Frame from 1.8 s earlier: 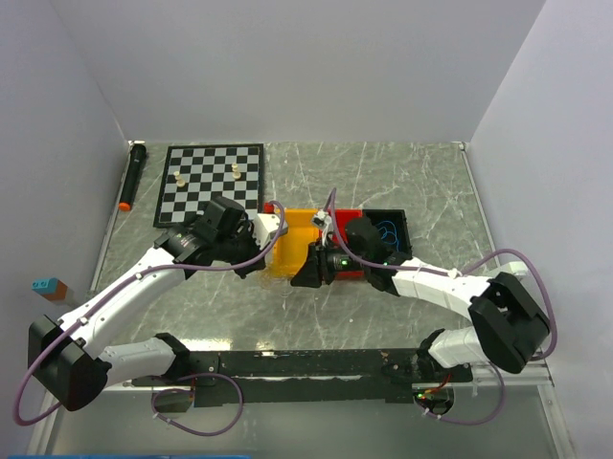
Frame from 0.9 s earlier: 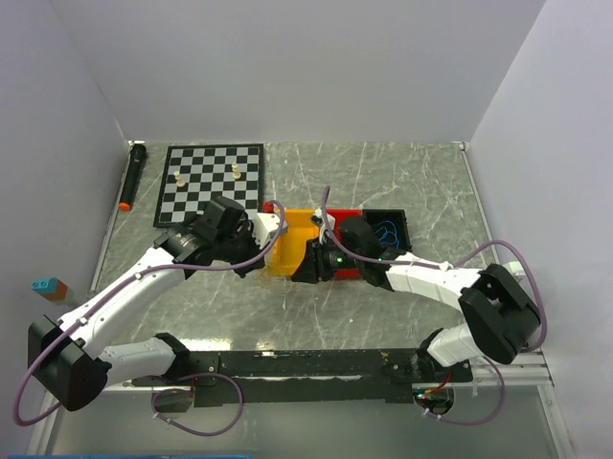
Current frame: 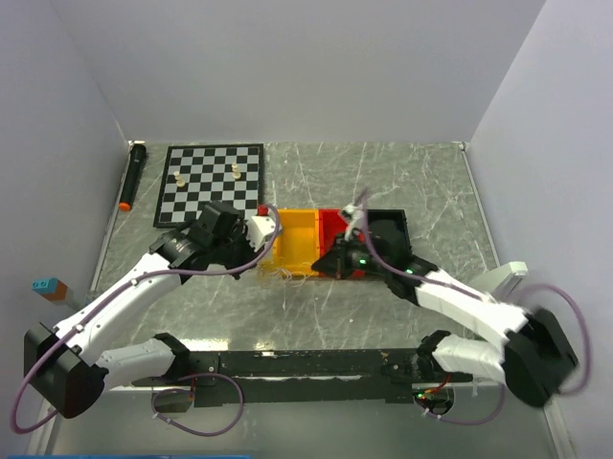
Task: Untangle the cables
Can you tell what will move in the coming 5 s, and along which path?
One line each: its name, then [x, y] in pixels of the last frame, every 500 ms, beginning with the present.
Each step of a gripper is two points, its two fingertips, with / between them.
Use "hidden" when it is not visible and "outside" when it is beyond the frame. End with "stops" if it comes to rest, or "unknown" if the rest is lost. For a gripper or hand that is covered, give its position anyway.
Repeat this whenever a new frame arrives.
yellow cable: [271, 272] [247, 287] [249, 286] [250, 285] [251, 283] [249, 282] [246, 281] [245, 278] [244, 271] [244, 267] [247, 263]
white cable: [290, 275] [251, 295] [261, 300] [264, 300] [264, 299] [261, 297] [259, 295] [257, 292] [257, 291] [257, 288] [273, 272]
white cable: [278, 273] [249, 291] [252, 292] [253, 290] [253, 289] [251, 288] [250, 286] [248, 283] [247, 277] [247, 273] [249, 267]
robot's left gripper: [256, 264]/[256, 264] [238, 282]/[238, 282] [236, 281]/[237, 282] [238, 282]/[241, 286] [221, 260]/[227, 267] [227, 278]/[232, 285] [232, 281]/[236, 290] [236, 282]/[238, 287] [235, 276]/[235, 277] [235, 277]/[235, 277] [228, 270]/[228, 270]
robot's right gripper: [313, 266]/[313, 266] [380, 230]/[380, 230] [364, 220]/[365, 219] [297, 305]/[306, 298] [284, 306]/[291, 292] [279, 319]/[283, 300] [271, 312]/[275, 294] [270, 312]/[274, 295] [271, 307]/[273, 299] [274, 303]/[274, 303] [307, 284]/[307, 284]

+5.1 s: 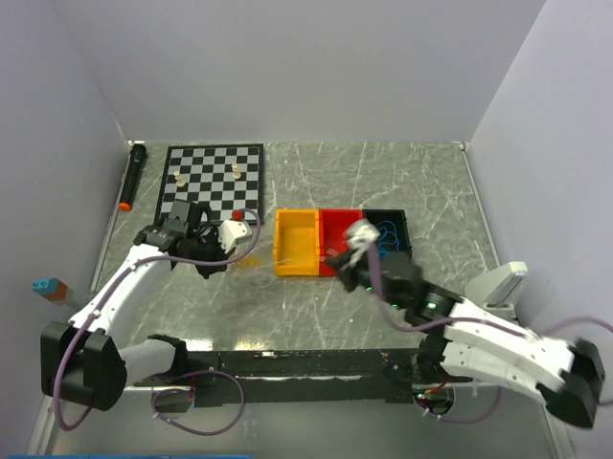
yellow cable: [248, 262] [237, 273] [231, 279] [245, 276] [248, 277] [249, 278] [250, 278] [254, 273] [257, 273] [260, 273] [268, 266]
white cable: [278, 267] hidden [454, 153] [379, 221] [382, 197] [352, 226] [351, 217] [342, 230] [340, 239] [341, 244] [342, 246]
white cable: [250, 265] [239, 275] [232, 281] [245, 277] [248, 278] [249, 279] [250, 279] [255, 275] [258, 274] [261, 274] [270, 270]
robot's left gripper: [226, 268]/[226, 268] [220, 272]/[220, 273] [211, 286]/[211, 286] [226, 276]/[226, 276] [229, 280]/[229, 280] [230, 281]/[230, 281] [230, 281]/[230, 281] [235, 275]/[235, 275] [237, 275]/[237, 275] [241, 275]/[241, 275] [252, 271]/[252, 271]
robot's right gripper: [326, 259]/[326, 259] [420, 191]/[420, 191] [442, 166]/[442, 166] [412, 162]/[412, 162] [387, 164]/[387, 164] [373, 170]/[373, 170] [363, 178]/[363, 178] [349, 204]/[349, 204] [338, 232]/[338, 232] [323, 236]/[337, 235] [305, 261]/[318, 253]

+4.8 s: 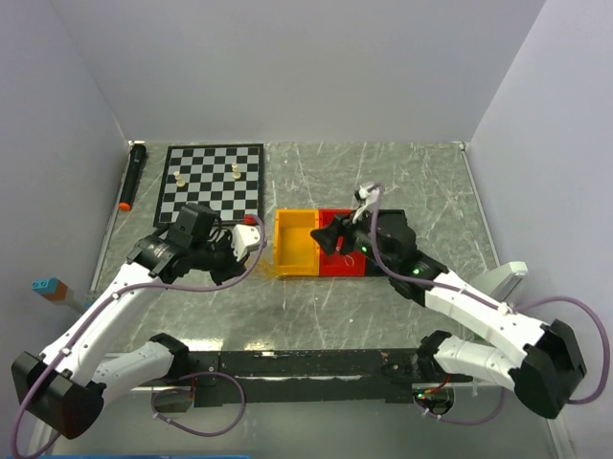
yellow cable: [265, 268] [271, 264] [275, 261] stops
white cable: [267, 271] [275, 268] [280, 267] [280, 267] [282, 265] [283, 265] [282, 264] [282, 263] [284, 262] [295, 257] [320, 245]
robot's left gripper: [246, 272]/[246, 272] [256, 264]/[256, 264] [257, 264]/[257, 264] [257, 264]/[257, 264] [257, 264]/[257, 264] [256, 263]/[257, 264] [259, 261]/[260, 261] [260, 260]/[260, 260] [260, 260]/[260, 260] [255, 258]/[255, 258] [242, 270]/[242, 270]
robot's right gripper: [311, 233]/[328, 225] [299, 271]/[308, 264] [294, 269]/[300, 264] [295, 262]/[297, 260] [304, 252]/[304, 252] [312, 257]/[323, 250] [294, 258]/[305, 250] [292, 249]/[296, 246] [294, 249]/[294, 249] [326, 235]/[326, 235] [384, 214]/[384, 214]

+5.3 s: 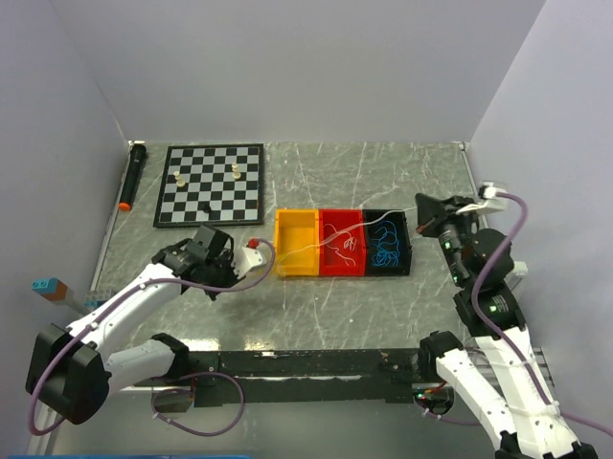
yellow cable: [273, 260] [281, 266] [323, 262] [321, 266] [324, 286] [326, 292] [326, 292] [326, 292] [325, 296] [313, 291] [299, 287]
white cable: [335, 238] [350, 235] [384, 230] [386, 229] [367, 266] [361, 278] [362, 277] [363, 279] [364, 282] [371, 275] [375, 269]
robot's left gripper: [226, 288]/[226, 288] [212, 297]/[212, 297] [196, 289]/[196, 289] [199, 291]/[200, 292] [206, 290]/[209, 300] [270, 245]/[274, 261] [312, 279]/[313, 291] [330, 285]/[332, 298] [321, 303]/[321, 303] [296, 293]/[296, 293] [245, 302]/[245, 302]
robot's right gripper: [417, 193]/[417, 193] [452, 173]/[452, 173] [522, 156]/[522, 156] [518, 157]/[518, 157] [389, 230]/[389, 230] [385, 240]/[385, 240] [391, 237]/[391, 237] [395, 242]/[395, 242] [409, 238]/[409, 238] [452, 233]/[452, 233] [488, 223]/[488, 223]

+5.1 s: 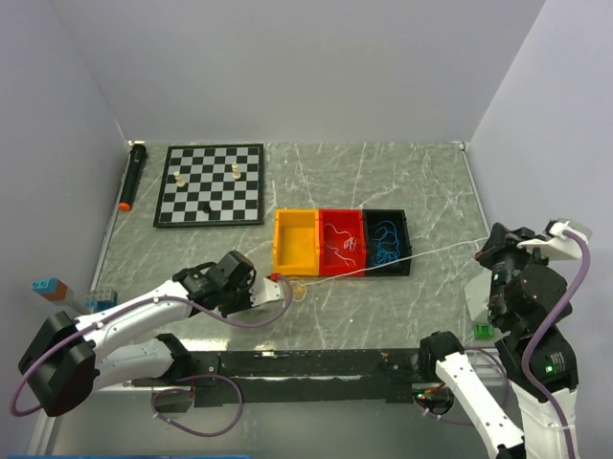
yellow cable: [295, 287] [279, 279] [284, 277] [287, 283] [286, 285] [286, 285] [289, 291] [292, 301] [295, 303] stops
white cable: [375, 268] [385, 259] [381, 265] [348, 286] [334, 309] [330, 313] [329, 317] [327, 323] [327, 326] [327, 327] [332, 318]
robot's left gripper: [239, 302]/[239, 302] [216, 293]/[216, 293] [212, 292]/[212, 292] [220, 276]/[223, 289] [231, 256]/[241, 289] [228, 265]/[238, 297] [229, 267]/[243, 297] [249, 259]/[261, 289] [276, 276]/[276, 309] [286, 283]/[285, 307] [285, 300]/[285, 300]
robot's right gripper: [496, 221]/[496, 221] [537, 215]/[537, 215] [507, 208]/[507, 208] [395, 264]/[395, 264] [350, 268]/[368, 262] [318, 289]/[334, 279] [313, 295]/[319, 290] [316, 300]/[316, 300] [321, 308]/[321, 308] [326, 313]/[326, 313] [336, 302]/[336, 302]

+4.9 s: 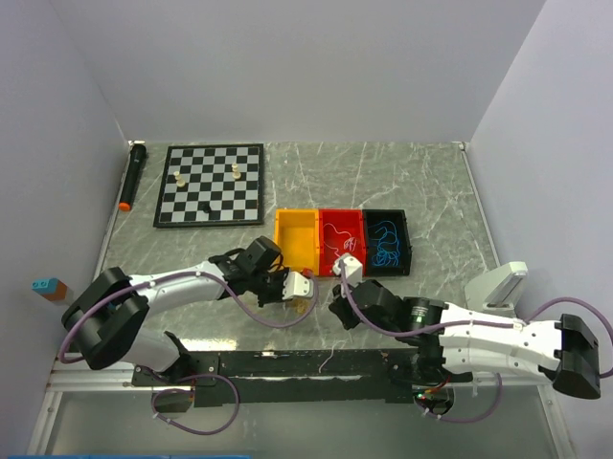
yellow cable: [301, 304] [292, 290] [296, 283] [297, 279] [291, 274] [281, 276] [258, 300] stops
white cable: [329, 325] [351, 285] [389, 265] [410, 259] [396, 257] [387, 255] hidden hidden hidden [354, 240] [375, 206]
robot's left gripper: [288, 299]/[288, 299] [275, 292]/[275, 292] [251, 299]/[251, 299] [235, 307]/[235, 307] [235, 295]/[235, 295] [247, 280]/[247, 282] [237, 288]/[237, 291] stops
robot's right gripper: [330, 307]/[330, 307] [370, 271]/[370, 271] [439, 242]/[439, 242] [518, 229]/[518, 229] [478, 215]/[478, 215] [404, 205]/[404, 205] [365, 206]/[365, 206] [347, 204]/[347, 204] [364, 170]/[364, 170] [342, 216]/[342, 216] [351, 169]/[351, 169]

